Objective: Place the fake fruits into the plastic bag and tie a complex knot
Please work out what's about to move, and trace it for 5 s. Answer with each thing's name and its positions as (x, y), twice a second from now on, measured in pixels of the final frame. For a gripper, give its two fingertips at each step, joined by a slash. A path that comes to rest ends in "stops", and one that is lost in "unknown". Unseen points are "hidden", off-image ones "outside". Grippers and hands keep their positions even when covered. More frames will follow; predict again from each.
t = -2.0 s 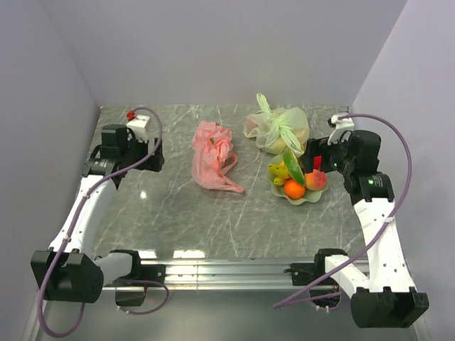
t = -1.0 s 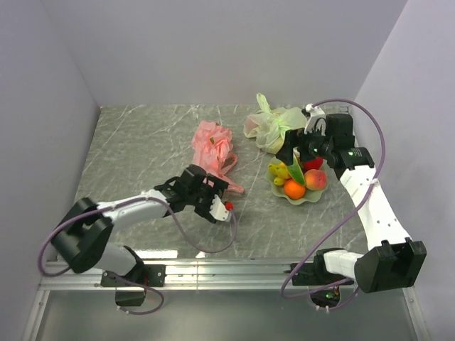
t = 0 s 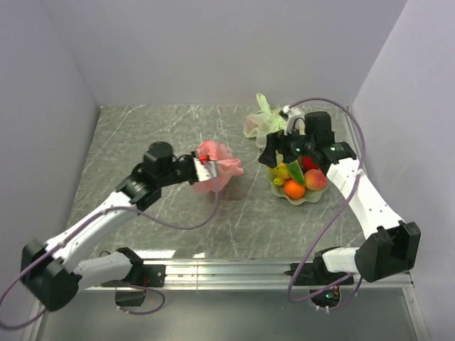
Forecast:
pink plastic bag: (215, 167) (202, 190) (199, 190) (201, 183) (213, 182) (205, 185) (206, 185) (205, 181) (210, 168) (211, 180) (207, 191)
robot's left gripper: (218, 163)/(218, 163) (209, 174)/(209, 174) (207, 172)/(207, 172) (171, 174)/(171, 174) (158, 182)/(175, 206) (170, 152)/(187, 170) (181, 173)/(196, 189) (198, 177)/(198, 177) (199, 169)/(199, 169) (201, 174)/(201, 174) (178, 173)/(178, 173)
robot's right gripper: (259, 159)/(276, 151) (224, 176)/(238, 165) (207, 191)/(215, 184) (242, 172)/(242, 172) (250, 170)/(250, 170) (239, 165)/(239, 165) (231, 164)/(231, 164) (225, 160)/(231, 154) (229, 138)/(235, 127) (205, 190)/(209, 179) (241, 222)/(244, 204)

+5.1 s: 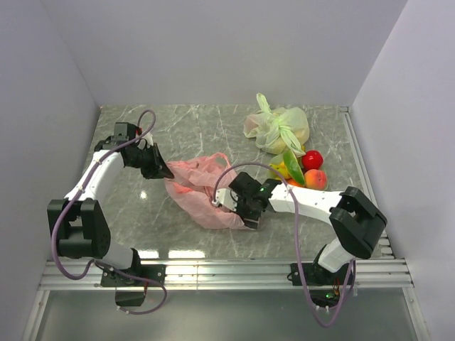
pink plastic bag: (205, 193) (223, 197) (225, 198) (225, 197) (224, 198) (222, 198) (218, 199) (216, 200) (217, 202) (216, 200) (215, 199)
robot's left gripper: (173, 176)/(173, 176) (189, 178)/(189, 178) (192, 181)/(192, 181) (170, 160)/(181, 169) (211, 182)/(207, 212) (185, 237)/(184, 240) (194, 218)/(189, 235) (194, 207)/(191, 238) (191, 190)/(198, 219) (186, 179)/(204, 191) (193, 185)/(193, 185)
robot's right gripper: (248, 224)/(250, 206) (228, 190)/(233, 171) (221, 184)/(229, 165) (223, 177)/(223, 177) (217, 181)/(217, 181) (230, 165)/(230, 165) (230, 169)/(230, 169) (230, 166)/(230, 166) (231, 168)/(231, 168) (229, 165)/(229, 165) (236, 161)/(251, 150)

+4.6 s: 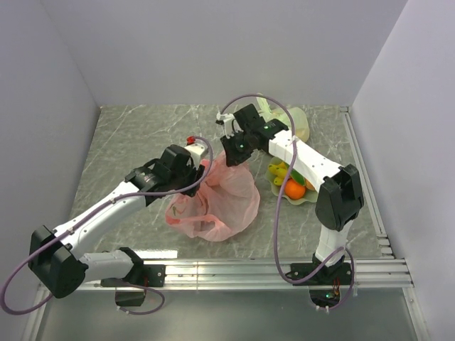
green watermelon slice: (294, 168) (294, 168) (294, 168) (294, 168) (294, 168) (295, 168) (275, 174) (249, 182) (230, 192) (225, 198) (225, 199)
robot's left gripper: (189, 182)/(199, 187) (194, 186)/(194, 186) (196, 187)/(196, 187) (196, 187)/(196, 187) (194, 186)/(194, 186) (194, 186)/(194, 186) (193, 185)/(193, 185) (199, 187)/(199, 187) stops
robot's right gripper: (227, 165)/(229, 164) (254, 154)/(272, 142) (282, 168)/(297, 158) (290, 182)/(307, 171) (289, 177)/(303, 167) (291, 176)/(301, 169) (288, 158)/(298, 151) (253, 199)/(257, 189) (228, 194)/(235, 187) (232, 187)/(246, 172) (310, 160)/(333, 153)

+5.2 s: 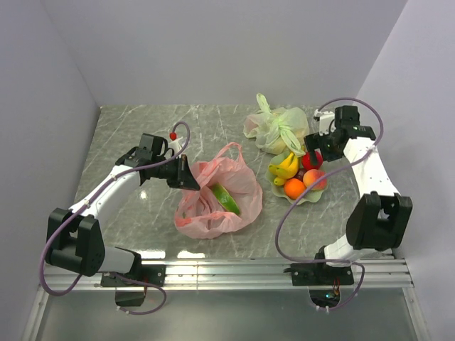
red apple: (312, 161) (311, 161) (311, 160) (316, 142) (236, 176) (214, 200) (206, 210) stops
peach: (315, 180) (315, 180) (315, 180) (315, 180) hidden (315, 180) (315, 180) (315, 180) (316, 181) (311, 180) (254, 167)
robot's right gripper: (311, 164)/(333, 157) (306, 167)/(326, 161) (305, 165)/(321, 160) (308, 147)/(325, 140) (235, 187)/(245, 173) (209, 198)/(222, 181) (295, 164)/(316, 154) (310, 180)/(331, 171) (306, 184)/(325, 175) (306, 185)/(323, 177) (252, 170)/(265, 156)

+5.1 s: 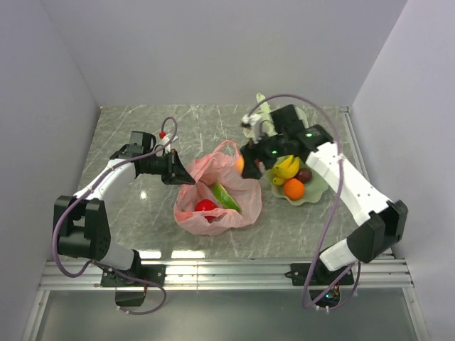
pink plastic bag: (219, 193) (217, 192) (216, 191) (216, 190) (216, 190) (216, 190) (216, 189) (216, 187) (217, 184) stops
green watermelon slice: (225, 198) (225, 197) (225, 197) (225, 197) (225, 197) (225, 197) (224, 196) (222, 192) (219, 187) stops
red apple: (206, 210) (206, 209) (206, 208) (206, 208) (206, 208) (206, 208) (206, 207) (207, 204) (208, 197) stops
peach: (247, 165) (209, 185) (203, 188) (203, 188) (203, 188) (203, 189) (203, 188) stops
orange: (294, 188) (294, 188) (294, 188) (294, 188) (294, 188) (296, 188) (263, 170) (222, 171) (222, 170) (230, 176) (232, 178)
robot's left gripper: (195, 182)/(195, 182) (192, 179)/(192, 179) (191, 178)/(191, 178) (189, 179)/(189, 179) (189, 180)/(189, 180) (189, 180)/(189, 180) (189, 174)/(189, 174) stops
robot's right gripper: (242, 175)/(254, 161) (199, 192)/(213, 178) (240, 175)/(255, 160) (290, 192)/(310, 185) (287, 193)/(307, 188) (291, 193)/(307, 189) (262, 178)/(275, 168) (208, 184)/(219, 172) (211, 170)/(230, 160) (247, 151)/(267, 142) (303, 158)/(319, 160)

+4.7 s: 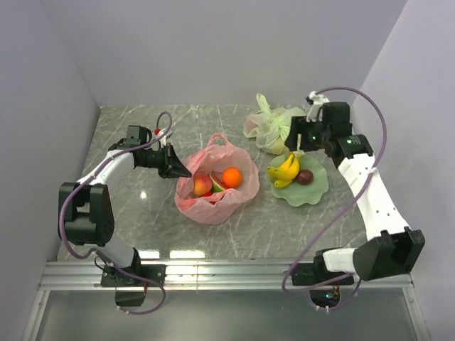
peach: (202, 184) (202, 184) (202, 184) (202, 184) (202, 184) (202, 184) (202, 184) (196, 185) (188, 188) stops
orange: (232, 178) (232, 178) (232, 178) (232, 178) (232, 178) (232, 178) (232, 180) (227, 184) (221, 186) (222, 183) (223, 180)
yellow banana bunch: (284, 171) (284, 171) (284, 171) (286, 173) (294, 175) (273, 155) (231, 166) (206, 188) (202, 190) (204, 190) (206, 189)
robot's left gripper: (191, 175)/(191, 175) (191, 175)/(191, 175) (191, 175)/(191, 175) (191, 175)/(191, 175) (191, 175)/(191, 175) (191, 175)/(191, 175) (192, 175)/(192, 175) (191, 171)/(191, 171) (189, 167)/(189, 167) (187, 167)/(187, 167) (186, 170)/(186, 170)
robot's right gripper: (284, 143)/(301, 141) (305, 164)/(315, 165) (297, 161)/(306, 162) (290, 159)/(300, 160) (300, 155)/(301, 155) (285, 155)/(287, 155) (233, 140)/(235, 140) (210, 170)/(212, 169) (195, 177)/(208, 170) (223, 162)/(241, 149) (297, 188)/(317, 182)

